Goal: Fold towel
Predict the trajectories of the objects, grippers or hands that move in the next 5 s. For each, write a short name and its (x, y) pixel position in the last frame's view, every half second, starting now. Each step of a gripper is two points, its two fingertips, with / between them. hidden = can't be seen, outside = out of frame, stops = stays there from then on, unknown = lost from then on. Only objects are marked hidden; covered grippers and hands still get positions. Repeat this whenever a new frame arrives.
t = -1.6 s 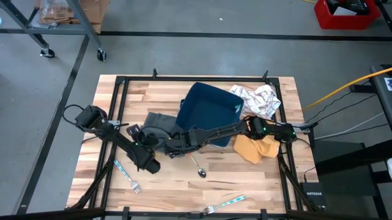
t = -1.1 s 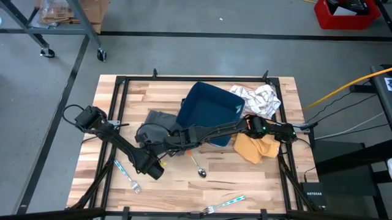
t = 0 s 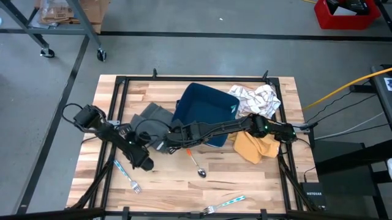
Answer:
gray towel: (153, 127) (155, 126) (157, 125) (159, 124) (159, 136) (159, 149) (159, 161) stops
blue fabric bin: (205, 114) (207, 111) (209, 107) (211, 104) (205, 102) (199, 101) (193, 100) stops
robot's left gripper: (134, 132)/(134, 133) (146, 134)/(147, 135) (146, 135)/(146, 136) (145, 131)/(145, 132) (154, 130)/(155, 131) (151, 156)/(151, 157) (156, 172)/(156, 173) (153, 171)/(153, 171) (143, 160)/(144, 165) (141, 156)/(142, 165) (140, 156)/(141, 164)
robot's right gripper: (176, 136)/(180, 133) (184, 140)/(188, 136) (196, 135)/(201, 132) (197, 132)/(201, 129) (197, 134)/(201, 130) (196, 145)/(200, 141) (192, 129)/(196, 125) (186, 148)/(190, 144) (174, 154)/(178, 151) (175, 161)/(178, 158) (174, 164)/(178, 160)

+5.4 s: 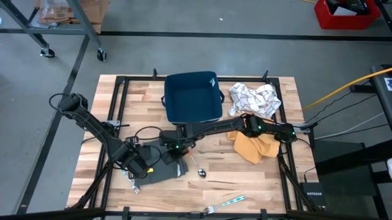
robot's left gripper: (139, 154)/(140, 163) (139, 154)/(140, 163) (139, 154)/(140, 163) (139, 154)/(140, 163) (139, 154)/(140, 163) (145, 159)/(146, 168) (147, 158)/(148, 167) (138, 160)/(140, 168) (138, 163)/(139, 171) (138, 167)/(138, 167) (138, 168)/(138, 168)
robot's right gripper: (172, 161)/(176, 159) (168, 157)/(172, 155) (166, 153)/(170, 151) (165, 156)/(175, 152) (165, 153)/(174, 147) (165, 153)/(174, 147) (166, 158)/(174, 150) (170, 158)/(177, 149) (173, 159)/(178, 154) (176, 161)/(176, 161) (174, 168)/(174, 167)

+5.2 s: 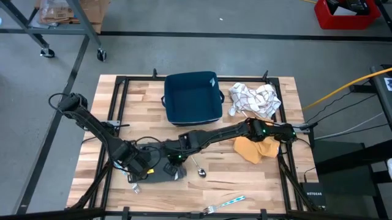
gray towel: (157, 163) (157, 163) (157, 163) (156, 161) (158, 151) (159, 143) (159, 144) (162, 145) (159, 141) (155, 130) (152, 121)
robot's left gripper: (138, 165)/(138, 165) (136, 154)/(136, 154) (134, 179)/(134, 179) (142, 155)/(142, 155) (142, 140)/(142, 140) (136, 131)/(137, 133) (136, 132)/(137, 135) (145, 147)/(145, 149) (150, 148)/(150, 149) (145, 127)/(145, 128) (137, 109)/(137, 109)
robot's right gripper: (172, 162)/(172, 162) (172, 155)/(172, 155) (179, 182)/(179, 181) (175, 157)/(175, 157) (180, 144)/(180, 143) (178, 137)/(180, 135) (176, 140)/(181, 135) (176, 139)/(181, 135) (176, 143)/(180, 139) (172, 144)/(177, 141) (176, 151)/(181, 147)

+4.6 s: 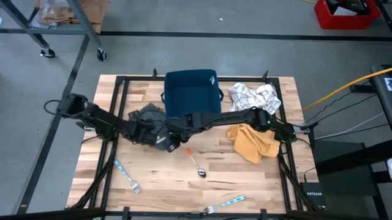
orange towel: (254, 140) (254, 140) (254, 140) (254, 140) (254, 140) (254, 140) (254, 140) (250, 140) (245, 140) (239, 140) (229, 132)
robot's left gripper: (144, 122)/(144, 123) (136, 108)/(136, 108) (147, 114)/(148, 115) (156, 129)/(156, 129) (156, 134)/(156, 135) (156, 135)/(156, 135) (159, 133)/(159, 134) (159, 133)/(159, 133) (159, 133)/(159, 133) (159, 132)/(159, 133) (169, 131)/(169, 132)
robot's right gripper: (172, 144)/(177, 140) (178, 153)/(183, 149) (203, 140)/(210, 136) (206, 134)/(212, 130) (220, 121)/(226, 117) (259, 108)/(265, 108) (272, 142)/(279, 142) (268, 142)/(275, 142) (263, 141)/(266, 141) (239, 137)/(240, 137) (226, 104)/(227, 104)

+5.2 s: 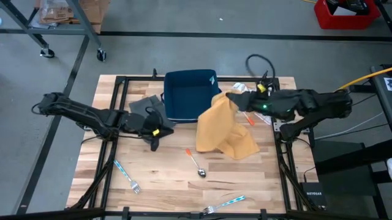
orange towel: (225, 127) (226, 122) (221, 119) (215, 119) (209, 119) (208, 119) (197, 121) (187, 123) (184, 127) (181, 130) (178, 133)
robot's left gripper: (174, 131)/(174, 132) (187, 134)/(188, 139) (196, 137)/(196, 143) (198, 139)/(197, 146) (200, 145)/(200, 151) (193, 127)/(195, 131) (166, 104)/(167, 105) (155, 104)/(156, 104) (151, 118)/(154, 122) (150, 126)/(152, 129) (151, 126)/(151, 126)
robot's right gripper: (226, 94)/(226, 94) (227, 85)/(227, 85) (222, 78)/(222, 78) (203, 78)/(204, 78) (190, 78)/(190, 78) (194, 76)/(194, 76) (193, 80)/(193, 80) (195, 84)/(196, 84) (191, 88)/(191, 88) (188, 95)/(188, 95) (188, 101)/(188, 101)

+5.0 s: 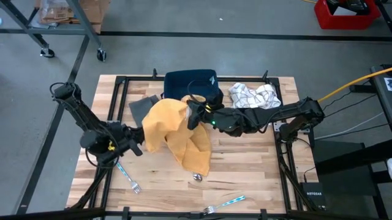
orange towel: (178, 133) (177, 137) (175, 144) (175, 145) (175, 145) (175, 145) (175, 145) (175, 145) (175, 146) stops
robot's left gripper: (151, 126)/(151, 126) (146, 124)/(146, 124) (143, 120)/(143, 120) (151, 134)/(152, 135) (152, 133)/(153, 136) stops
robot's right gripper: (188, 101)/(188, 101) (186, 99)/(190, 96) (186, 120)/(192, 114) (190, 130)/(195, 123) (196, 116)/(200, 108) (197, 124)/(200, 116) (197, 124)/(198, 116) (195, 121)/(195, 114) (195, 120)/(195, 119) (194, 125)/(194, 123) (192, 126)/(192, 125)

